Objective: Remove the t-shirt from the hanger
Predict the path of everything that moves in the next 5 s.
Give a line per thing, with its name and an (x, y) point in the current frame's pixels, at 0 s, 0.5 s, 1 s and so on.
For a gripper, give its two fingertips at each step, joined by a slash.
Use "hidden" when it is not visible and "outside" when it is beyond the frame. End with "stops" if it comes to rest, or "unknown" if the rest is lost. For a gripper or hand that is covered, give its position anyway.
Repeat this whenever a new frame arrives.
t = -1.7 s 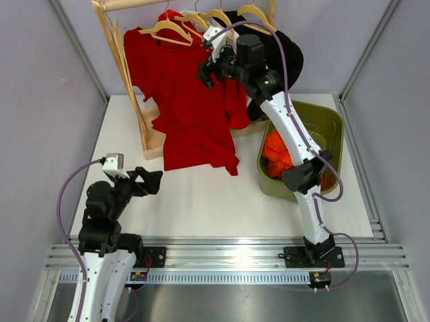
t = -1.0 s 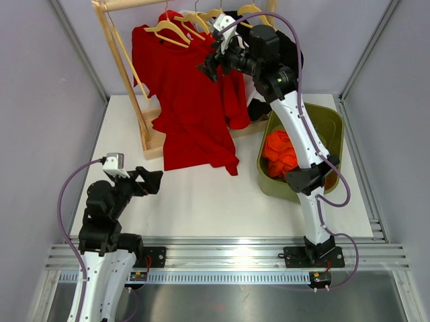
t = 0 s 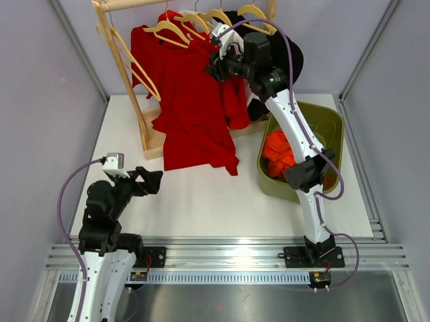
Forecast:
red t-shirt: (186, 99) (186, 100) (185, 99) (186, 96) (202, 116) (215, 143) (228, 171) (232, 177) (230, 182) (226, 184) (220, 181)
yellow hanger: (169, 38) (168, 39) (166, 38) (167, 34) (190, 67) (203, 118) (217, 169) (219, 178) (218, 180) (215, 179) (204, 175)
robot's left gripper: (140, 171)/(161, 171) (140, 171)/(161, 171) (140, 171)/(161, 171) (140, 171)/(161, 171) (140, 171)/(162, 171) (156, 168)/(174, 177) (171, 163)/(185, 179) (189, 169)/(199, 190) (198, 170)/(205, 188) (204, 180)/(204, 183) (196, 182)/(196, 183)
robot's right gripper: (203, 69)/(208, 63) (205, 67)/(205, 67) (203, 66)/(203, 66) (206, 57)/(206, 57) (238, 97)/(238, 97) (265, 164)/(265, 164) (265, 180)/(265, 180) (265, 184)/(265, 184) (263, 184)/(263, 184) (260, 180)/(260, 180) (249, 166)/(249, 166)

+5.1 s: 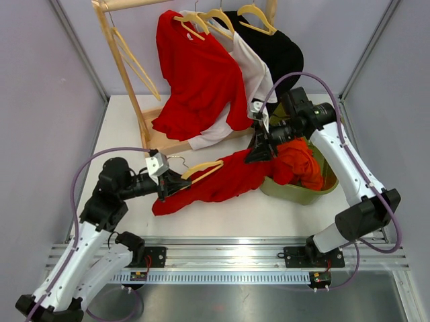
red t-shirt: (218, 180) (204, 175) (203, 179) (203, 178) (203, 176) (204, 173) (205, 166) (205, 161) (204, 165) (204, 174) (203, 186)
yellow hanger: (202, 174) (184, 167) (180, 165) (181, 164) (181, 165) (181, 166) (181, 159) (183, 149) (186, 149) (182, 164) (186, 176)
robot's left gripper: (192, 180)/(192, 181) (172, 176)/(173, 176) (178, 170)/(178, 170) (179, 168)/(180, 168) (180, 169)/(180, 169) (181, 162)/(182, 162) (185, 158)/(186, 158) (177, 163)/(178, 164) (178, 166)/(178, 166) (186, 168)/(187, 169) (186, 175)/(186, 175)
robot's right gripper: (244, 161)/(243, 158) (232, 134)/(236, 116) (204, 162)/(212, 146) (197, 143)/(207, 136) (197, 137)/(197, 137) (186, 138)/(186, 138) (182, 140)/(182, 140) (219, 96)/(219, 96) (223, 102)/(223, 102) (188, 138)/(188, 138) (202, 164)/(202, 159)

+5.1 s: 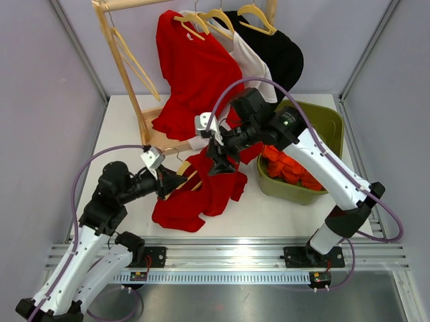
red t-shirt: (203, 189) (209, 190) (210, 191) (214, 190) (221, 188) (220, 186) (219, 186) (222, 181) (223, 180) (224, 178) (229, 180)
yellow hanger: (188, 178) (193, 184) (193, 184) (198, 181) (204, 172) (203, 164) (203, 163) (211, 161) (212, 157) (212, 152) (214, 156)
robot's left gripper: (187, 177)/(187, 177) (192, 183)/(192, 184) (192, 184)/(192, 184) (189, 179)/(191, 184) (161, 167)/(176, 167) (173, 176)/(184, 167) (175, 171)/(176, 170) (157, 168)/(157, 168) (164, 167)/(164, 167) (169, 171)/(169, 171) (158, 172)/(177, 172)
robot's right gripper: (209, 173)/(206, 157) (212, 176)/(203, 155) (204, 175)/(201, 168) (203, 173)/(203, 173) (222, 162)/(222, 162) (218, 158)/(218, 158) (218, 158)/(218, 158) (232, 155)/(232, 155) (239, 159)/(239, 159) (230, 145)/(230, 145) (231, 148)/(231, 148)

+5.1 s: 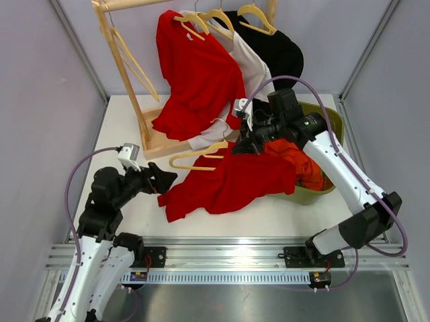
red t-shirt: (230, 181) (232, 186) (229, 185) (227, 186) (225, 187) (222, 188) (217, 185) (213, 182) (210, 175) stops
yellow hanger: (215, 158) (214, 179) (201, 183) (198, 186) (195, 190) (191, 192) (186, 191) (182, 189) (184, 184) stops
robot's left gripper: (157, 170)/(176, 173) (169, 163)/(185, 178) (190, 175)/(199, 192) (197, 185)/(197, 186) (197, 190)/(197, 191) (192, 192)/(192, 193) (188, 190)/(188, 191) (184, 189)/(184, 189) (188, 180)/(189, 180) (189, 177)/(189, 177) (187, 180)/(187, 180)
robot's right gripper: (232, 150)/(232, 150) (230, 174)/(230, 174) (214, 167)/(214, 167) (212, 169)/(212, 169) (213, 175)/(213, 174) (221, 178)/(217, 165) (232, 167)/(231, 148) (235, 172)/(235, 152) (211, 176)/(216, 159) (194, 169)/(203, 157) (201, 158)/(201, 158)

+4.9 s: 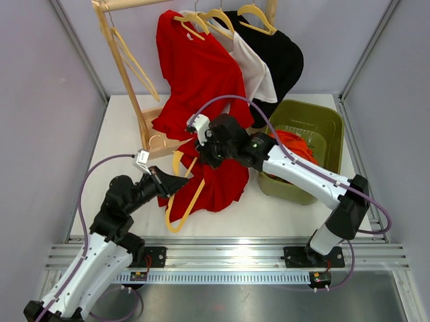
red t-shirt: (210, 180) (223, 168) (231, 164) (227, 177) (223, 180) stops
yellow hanger: (185, 182) (189, 182) (183, 176) (176, 173) (179, 171) (184, 176) (192, 184) (200, 188) (201, 186) (210, 186) (215, 163)
robot's left gripper: (188, 179)/(188, 179) (182, 186)/(182, 186) (172, 183)/(172, 183) (161, 180)/(161, 181) (171, 177)/(171, 177) (176, 180)/(176, 180) (182, 187)/(182, 187) (184, 192)/(184, 192) (185, 189)/(185, 189) (173, 171)/(186, 191) (145, 169)/(169, 182)
robot's right gripper: (201, 160)/(201, 160) (240, 119)/(240, 119) (262, 112)/(262, 112) (240, 149)/(240, 149) (245, 178)/(244, 164) (261, 182)/(257, 160) (255, 177)/(250, 155) (246, 172)/(240, 156) (242, 170)/(242, 170) (252, 180)/(252, 180) (254, 167)/(254, 167)

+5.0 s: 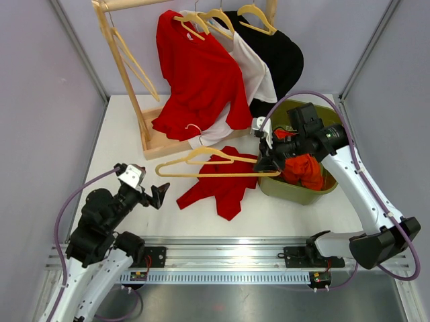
yellow hanger: (216, 164) (211, 140) (205, 107) (191, 76) (168, 56) (166, 44) (166, 43) (176, 56) (173, 52) (174, 48) (173, 48)
robot's left gripper: (146, 168)/(169, 182) (141, 170)/(165, 181) (139, 170)/(163, 180) (138, 170)/(162, 180) (137, 170)/(162, 180) (137, 170)/(162, 179) (140, 169)/(164, 179) (150, 170)/(173, 179) (178, 175)/(196, 181) (200, 180)/(217, 189) (217, 172)/(234, 183)
robot's right gripper: (254, 168)/(254, 168) (249, 148)/(249, 148) (240, 119)/(240, 119) (221, 91)/(221, 91) (195, 74)/(195, 74) (189, 70)/(189, 70) (178, 82)/(192, 71) (216, 89)/(229, 65) (254, 180)/(257, 158) (262, 181)/(268, 161) (265, 181)/(272, 161)

